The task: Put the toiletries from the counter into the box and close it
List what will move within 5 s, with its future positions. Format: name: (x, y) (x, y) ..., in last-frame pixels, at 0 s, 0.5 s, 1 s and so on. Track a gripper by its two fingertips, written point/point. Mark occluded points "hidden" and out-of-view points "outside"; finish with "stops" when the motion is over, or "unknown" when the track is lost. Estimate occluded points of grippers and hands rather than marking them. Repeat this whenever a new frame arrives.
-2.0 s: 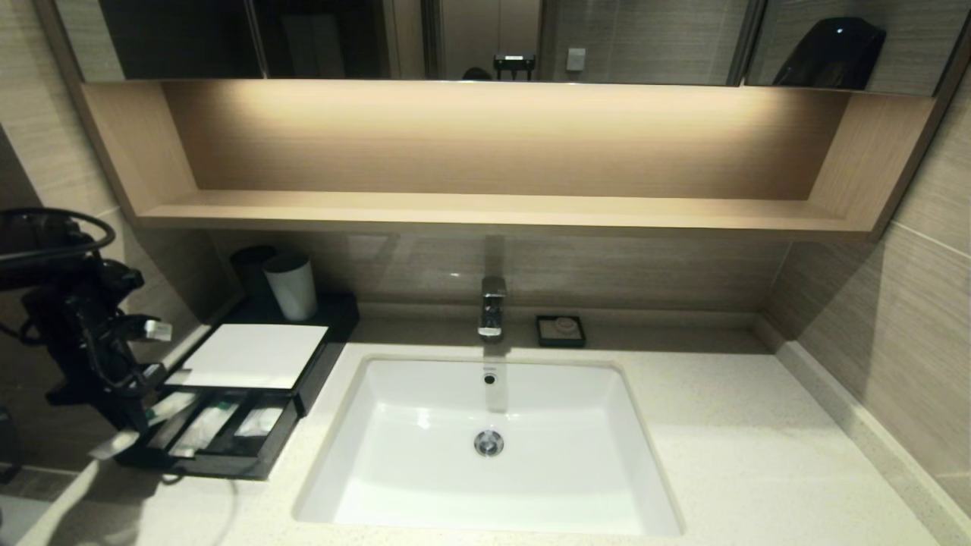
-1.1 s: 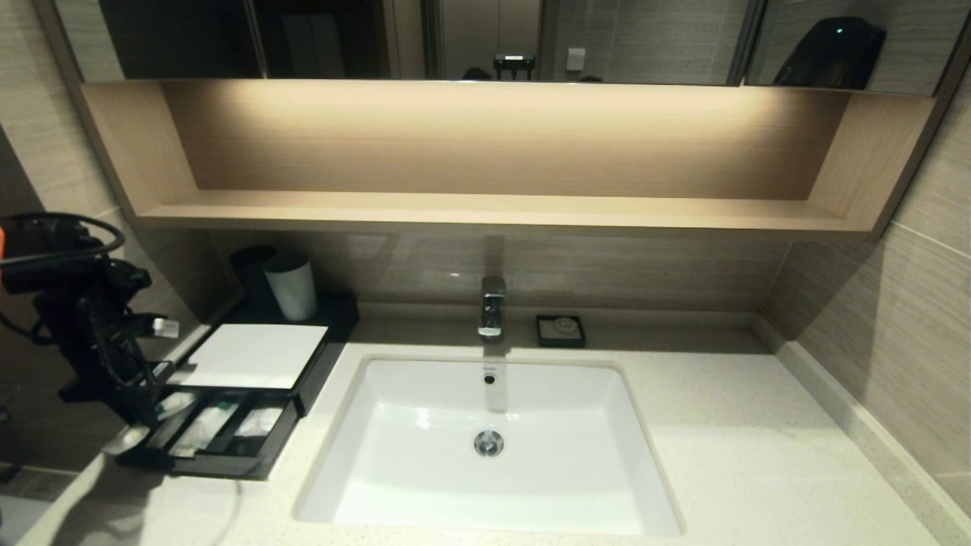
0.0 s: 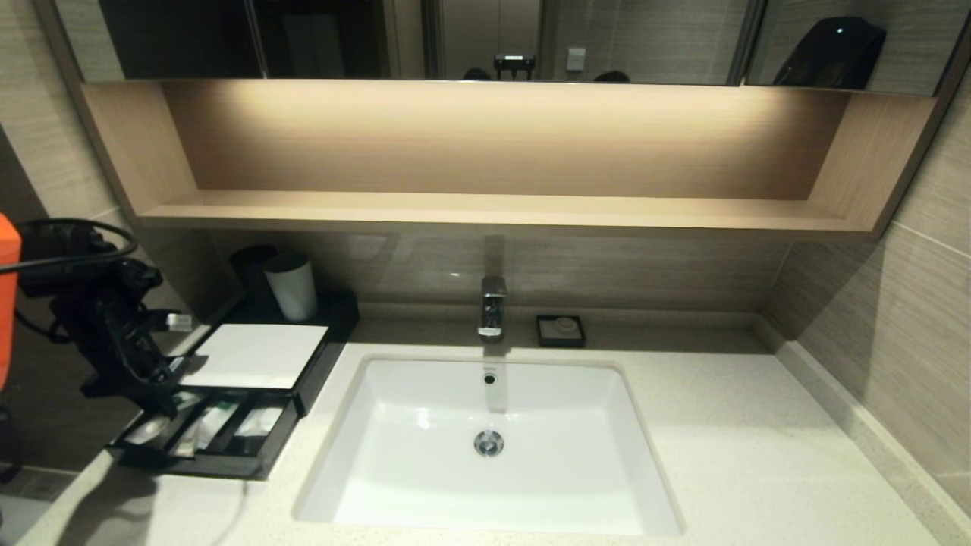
robot's left gripper: (168, 419)/(171, 419) (176, 414)/(178, 414) (181, 411)/(183, 411) (184, 405)/(186, 405) (187, 403)/(189, 403) (174, 405)/(200, 404) (159, 400)/(210, 398) (138, 393)/(196, 387) (136, 402)/(137, 401) (116, 427)/(118, 426) (122, 461)/(124, 461)

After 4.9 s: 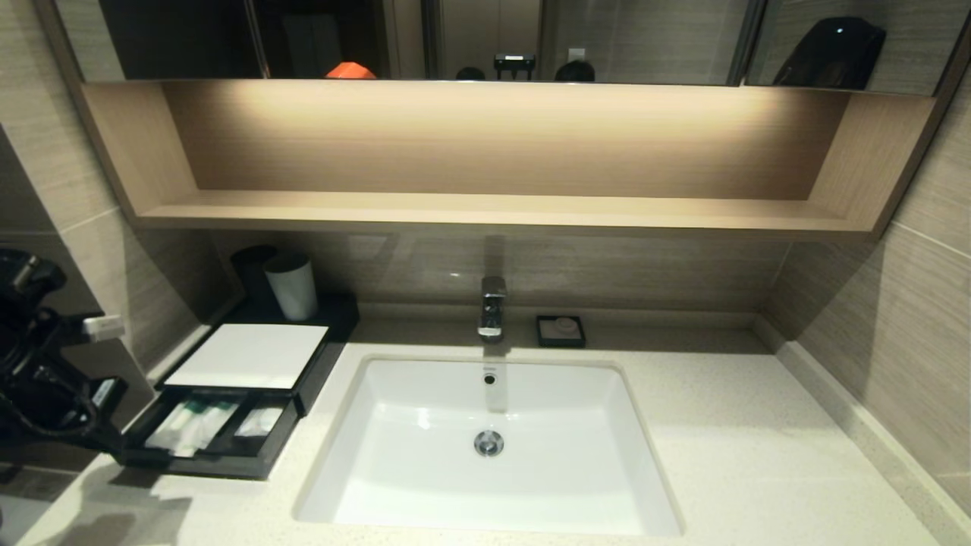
white wrapped toiletry packet: (177, 425) (177, 425) (177, 425) (177, 425) (177, 425) (178, 425) (179, 422) (183, 415) (188, 408) (193, 402) (199, 396)
black box drawer: (212, 428) (212, 428) (212, 428) (212, 428) (212, 428) (213, 428) (214, 425) (218, 419) (222, 412) (227, 404) (233, 395)
robot's left gripper: (118, 453)/(121, 453) (131, 473)/(133, 473) (145, 478)/(147, 478) (154, 484)/(155, 484) (162, 483)/(164, 482) (170, 475)/(172, 475) (179, 470)/(181, 469) (183, 459)/(185, 459) (191, 450)/(193, 450) (196, 440)/(198, 440) (201, 430)/(202, 430)

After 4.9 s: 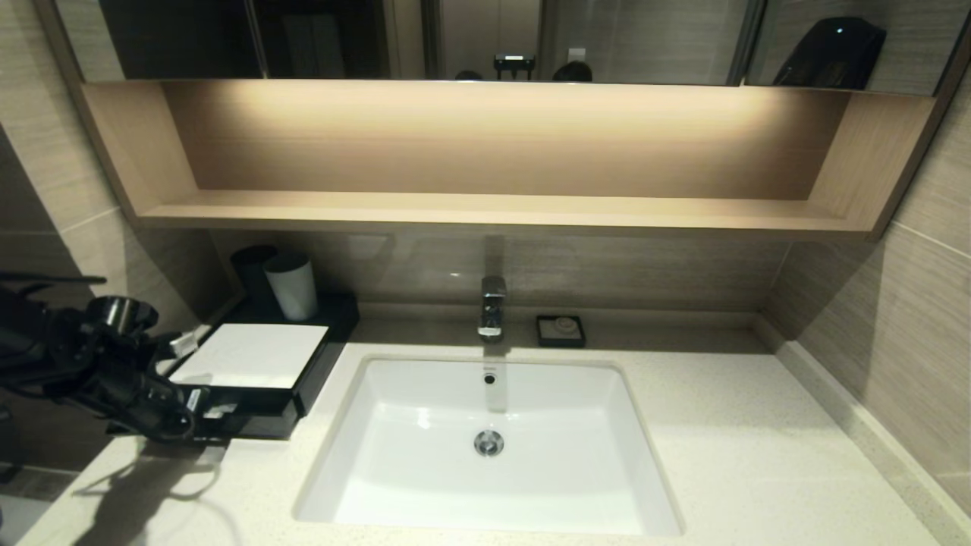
black box drawer: (232, 396) (235, 391) (240, 384) stops
robot's left gripper: (200, 432)/(202, 432) (206, 425)/(207, 425) (210, 416)/(212, 416) (213, 409)/(215, 409) (207, 415)/(208, 415) (192, 430)/(194, 430) (170, 399)/(172, 398) (176, 368)/(178, 368) (146, 367)/(149, 366) (98, 398)/(101, 398) (38, 423)/(41, 423)

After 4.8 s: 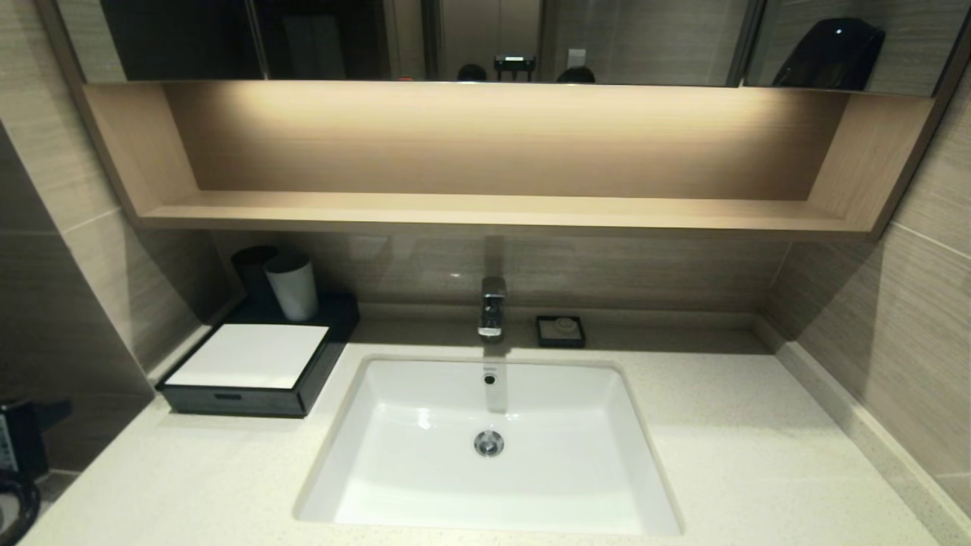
robot's left gripper: (62, 408)/(65, 408) (3, 457)/(7, 456) outside outside outside outside outside outside outside stops

